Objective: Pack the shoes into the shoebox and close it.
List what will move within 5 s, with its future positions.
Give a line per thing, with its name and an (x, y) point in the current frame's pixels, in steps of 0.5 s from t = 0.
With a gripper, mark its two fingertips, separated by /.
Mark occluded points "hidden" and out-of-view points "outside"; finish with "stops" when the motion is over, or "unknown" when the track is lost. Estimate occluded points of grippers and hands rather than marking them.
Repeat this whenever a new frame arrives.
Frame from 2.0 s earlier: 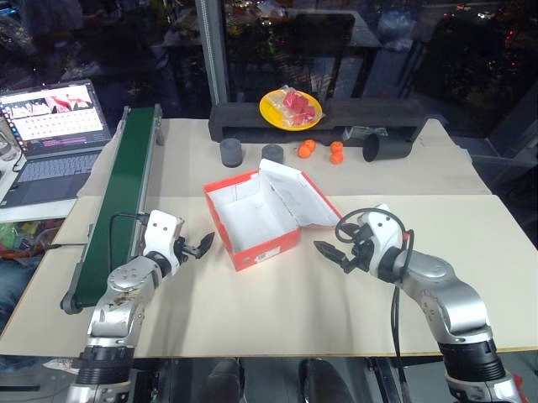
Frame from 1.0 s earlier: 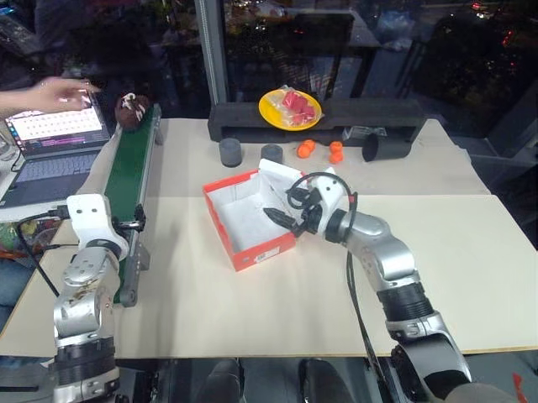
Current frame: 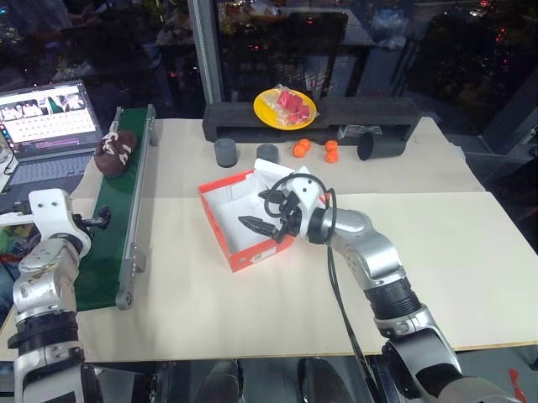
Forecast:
brown shoe with white stripes: (116, 153) (106, 179) (104, 192) (186, 111) (287, 116) (290, 118) (277, 128) (252, 195) (248, 214) (248, 218) (247, 220)
brown shoe with white stripes: hidden hidden hidden hidden hidden hidden hidden hidden hidden (108, 113) (104, 128)
red shoebox with hinged lid: (260, 214) (258, 214) (261, 213) (261, 213) (256, 215) (256, 215) (246, 215) stops
left gripper: (105, 207)/(69, 204) (112, 210)/(74, 205) (113, 207)/(82, 203) (193, 137)/(167, 128) (291, 139)/(271, 124) (294, 144)/(273, 128) (206, 149)/(174, 124) (211, 210)/(185, 181) (215, 224)/(189, 196) (215, 224)/(188, 198) (180, 202)/(145, 194)
right gripper: (238, 217)/(258, 194) (244, 217)/(264, 194) (251, 214)/(272, 191) (274, 107)/(290, 108) (297, 89)/(308, 95) (303, 110)/(309, 108) (283, 113)/(294, 107) (247, 181)/(254, 172) (236, 204)/(240, 191) (206, 150)/(222, 124) (231, 178)/(251, 154)

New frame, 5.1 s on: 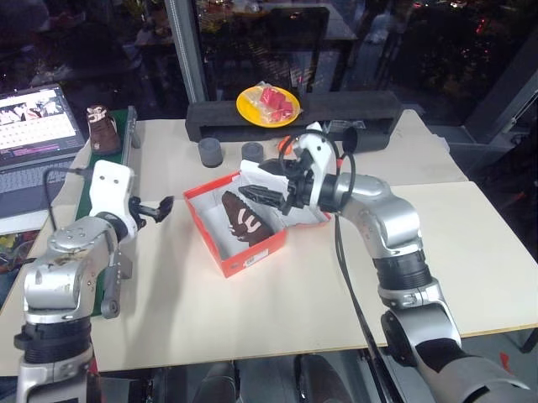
brown shoe with white stripes: (103, 132) (101, 155) (98, 178) (90, 191) (132, 163) (239, 121) (281, 114) (285, 109) (295, 98) (230, 206) (217, 209)
left gripper: (171, 196)/(134, 193) (140, 195)/(104, 191) (118, 195)/(84, 190) (104, 197)/(76, 192) (139, 173)/(117, 164) (240, 138)/(221, 125) (279, 132)/(262, 120) (266, 134)/(248, 122) (230, 141)/(209, 128) (199, 195)/(178, 177) (179, 207)/(156, 190)
right gripper: (239, 189)/(259, 166) (238, 198)/(256, 172) (236, 206)/(252, 176) (238, 210)/(253, 179) (243, 172)/(261, 152) (256, 109)/(275, 107) (273, 109)/(286, 107) (282, 104)/(294, 101) (298, 95)/(309, 91) (225, 195)/(235, 178) (214, 201)/(224, 185)

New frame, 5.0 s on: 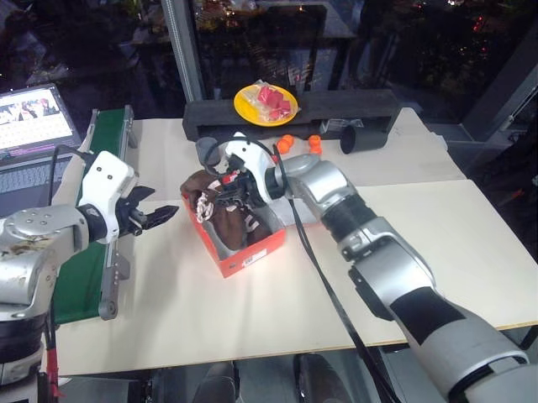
brown shoe with white stripes: (217, 209) (219, 217) (221, 229) stops
left gripper: (179, 207)/(156, 190) (174, 212)/(150, 196) (177, 223)/(152, 207) (178, 226)/(155, 208) (179, 225)/(157, 205) (174, 227)/(154, 205) (174, 234)/(155, 212) (174, 242)/(156, 220) (190, 232)/(174, 209) (196, 222)/(183, 198) (183, 224)/(168, 196)
right gripper: (214, 201)/(224, 185) (215, 209)/(222, 194) (210, 234)/(214, 218) (218, 226)/(222, 213) (227, 214)/(232, 204) (229, 211)/(233, 202) (225, 221)/(225, 211) (221, 231)/(217, 220) (280, 239)/(280, 229) (325, 245)/(335, 242) (302, 217)/(311, 216)

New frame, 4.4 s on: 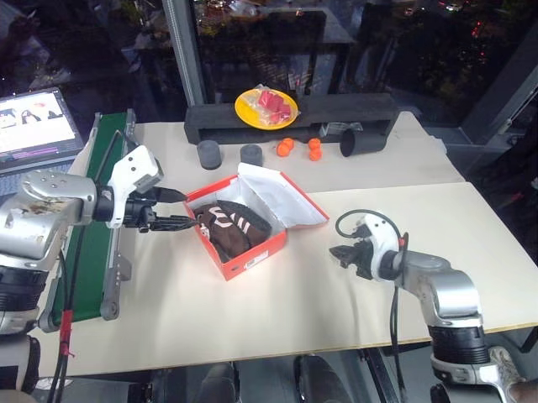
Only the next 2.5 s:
red shoebox with hinged lid: (247, 221) (241, 217) (235, 214) (229, 225) (230, 225) (235, 224)
left gripper: (199, 222)/(187, 198) (186, 223)/(171, 197) (172, 225)/(155, 195) (168, 229)/(150, 198) (188, 239)/(169, 212) (208, 238)/(187, 214)
right gripper: (330, 250)/(340, 247) (306, 223)/(315, 221) (283, 196)/(291, 196) (250, 214)/(257, 212) (252, 224)/(257, 219) (275, 207)/(282, 204)

